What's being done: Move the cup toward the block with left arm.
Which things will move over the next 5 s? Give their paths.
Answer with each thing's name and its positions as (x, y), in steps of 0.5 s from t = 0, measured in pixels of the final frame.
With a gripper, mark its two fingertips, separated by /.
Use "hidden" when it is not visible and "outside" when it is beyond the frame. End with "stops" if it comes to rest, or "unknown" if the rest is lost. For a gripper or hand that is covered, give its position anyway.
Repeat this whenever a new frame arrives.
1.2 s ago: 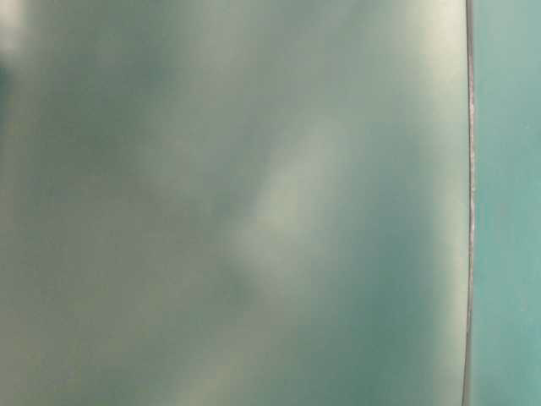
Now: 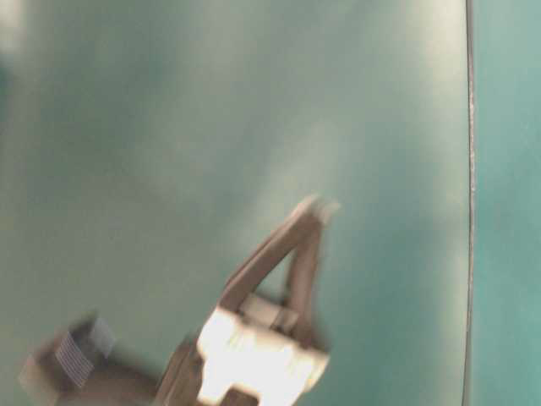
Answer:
robot's left gripper: (271, 207)/(282, 208) (366, 71)/(400, 40) outside outside outside outside outside outside outside (452, 5)/outside (475, 0)/outside

